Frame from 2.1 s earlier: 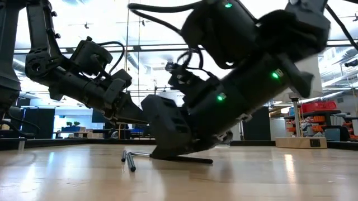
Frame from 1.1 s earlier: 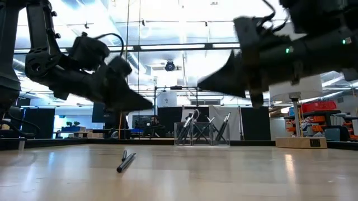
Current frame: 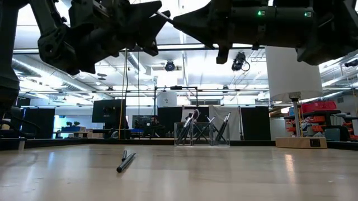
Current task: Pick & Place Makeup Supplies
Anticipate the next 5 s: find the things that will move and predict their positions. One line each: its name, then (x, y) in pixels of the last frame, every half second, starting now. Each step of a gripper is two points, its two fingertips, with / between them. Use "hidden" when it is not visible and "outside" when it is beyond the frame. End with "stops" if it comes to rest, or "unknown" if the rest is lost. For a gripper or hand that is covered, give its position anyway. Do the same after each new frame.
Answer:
black makeup brush with silver ferrule: (182, 29) (187, 58) (185, 111) (190, 107) (192, 102) (200, 98) (203, 104) (196, 129) (192, 132) stops
clear acrylic makeup organizer: (202, 135) (202, 135) (202, 135) (202, 135) (202, 135) (202, 135) (201, 135) (197, 135) (193, 135) stops
robot's left gripper: (171, 15)/(163, 6) (171, 31)/(170, 30) (179, 81)/(179, 80) (183, 76)/(182, 75) (183, 77)/(181, 73) (170, 89)/(169, 83) (155, 84)/(152, 77) (156, 82)/(153, 75) (156, 82)/(153, 75) (152, 97)/(148, 93) (141, 120)/(139, 120)
robot's right gripper: (175, 21)/(175, 22) (173, 46)/(175, 48) (187, 84)/(194, 91) (175, 88)/(179, 91) (185, 97)/(186, 97) (198, 81)/(198, 81) (203, 93)/(204, 93) (192, 114)/(193, 115) (190, 99)/(197, 102) (179, 89)/(185, 93) (135, 119)/(142, 125)

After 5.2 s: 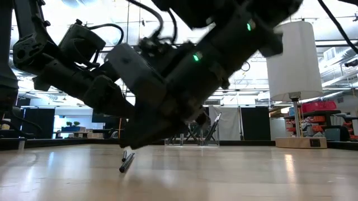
black makeup brush with silver ferrule: (127, 162) (137, 161) (162, 158) hidden hidden (188, 44) (169, 39) (171, 47) (169, 90) (167, 109) (170, 111)
thin black makeup brush: (124, 156) (122, 156) (117, 156) (115, 156) (113, 156) stops
robot's left gripper: (142, 117)/(143, 117) (144, 115)/(144, 114) (144, 114)/(145, 113) (144, 114)/(145, 113) (147, 109)/(144, 106) (158, 61)/(154, 54) (156, 38)/(151, 30) (151, 26)/(150, 24) (151, 75)/(151, 75) stops
robot's right gripper: (123, 142)/(133, 144) (124, 157)/(144, 155) (167, 180)/(174, 175) (176, 186)/(177, 185) (219, 119)/(219, 119) (182, 40)/(182, 40) (167, 37)/(167, 37) (166, 38)/(166, 39) (186, 88)/(192, 94) (153, 85)/(161, 93) (144, 85)/(147, 88)

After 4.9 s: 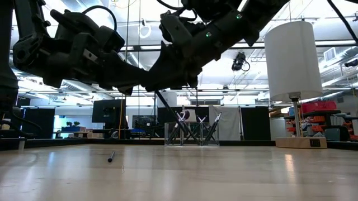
black makeup brush with silver ferrule: (169, 109) (172, 119) (180, 90) (195, 95) (195, 114) (199, 120) (193, 125) (192, 127) stops
robot's left gripper: (153, 78)/(152, 77) (156, 70)/(153, 66) (157, 79)/(153, 74) (156, 81)/(153, 76) (156, 82)/(153, 76) (156, 82)/(153, 76) (156, 82)/(153, 76) (156, 82)/(153, 76) (156, 84)/(152, 78) (153, 91)/(150, 87) (141, 96)/(138, 94)
robot's right gripper: (143, 84)/(148, 89) (154, 102)/(154, 102) (177, 77)/(177, 77) (192, 84)/(193, 84) (193, 103)/(194, 103) (187, 105)/(187, 105) (188, 112)/(188, 112) (186, 113)/(190, 114) (190, 93)/(197, 95) (172, 85)/(177, 87) (131, 107)/(141, 114)

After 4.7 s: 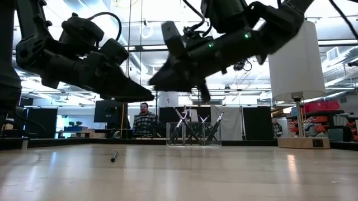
thin black makeup brush: (115, 156) (115, 156) (132, 155) (159, 154) (174, 119) (183, 60) (175, 28) (167, 24) (175, 54) (182, 97) (177, 113)
robot's left gripper: (151, 98)/(148, 95) (134, 95)/(133, 94) (133, 92)/(133, 91) (131, 96)/(130, 95) (131, 96)/(130, 96) (139, 73)/(135, 69) (150, 28)/(142, 17) (161, 17)/(154, 5) (160, 15)/(158, 12) (163, 75)/(162, 74) (162, 84)/(161, 83)
robot's right gripper: (151, 84)/(155, 88) (111, 117)/(130, 123) (112, 158)/(130, 156) (149, 178)/(151, 178) (194, 156)/(194, 156) (193, 69)/(193, 69) (159, 10)/(159, 10) (156, 14)/(156, 14) (155, 18)/(155, 19) (183, 94)/(189, 99) (161, 87)/(168, 95)

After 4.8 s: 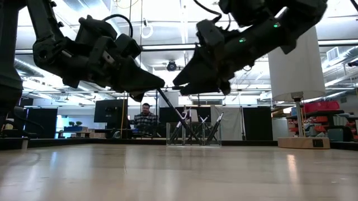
thin black makeup brush: (177, 113) (177, 113) (182, 113) (190, 100) (190, 89) (191, 106) (191, 121) (193, 128) (195, 129) stops
robot's left gripper: (162, 84)/(161, 83) (162, 84)/(161, 83) (164, 77)/(163, 75) (155, 84)/(152, 76) (143, 97)/(141, 92) (144, 93)/(142, 87) (144, 92)/(142, 87) (144, 93)/(142, 87) (144, 93)/(142, 87) (145, 92)/(143, 87) (144, 74)/(141, 67)
robot's right gripper: (174, 84)/(180, 93) (154, 87)/(159, 92) (159, 93)/(159, 93) (189, 84)/(189, 84) (188, 76)/(189, 76) (188, 102)/(188, 102) (187, 111)/(187, 111) (187, 113)/(189, 114) (193, 102)/(200, 104) (174, 99)/(176, 100) (168, 77)/(168, 77)

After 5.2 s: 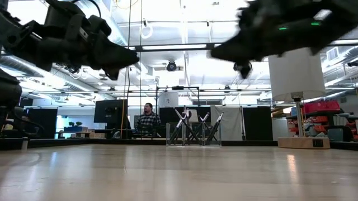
robot's left gripper: (138, 60)/(135, 55) (118, 51)/(118, 51) (102, 50)/(102, 50) (98, 55)/(98, 55) (104, 69)/(104, 69) (100, 59)/(100, 59) (98, 56)/(98, 56) (100, 66)/(99, 65) (100, 65)/(99, 65) (99, 61)/(98, 60) (100, 62)/(100, 62)
robot's right gripper: (203, 56)/(203, 56) (273, 45)/(273, 45) (288, 56)/(288, 56) (301, 62)/(301, 62) (303, 54)/(303, 54) (304, 54)/(303, 54) (304, 53)/(303, 55) (304, 53)/(303, 55) (305, 51)/(304, 53) stops

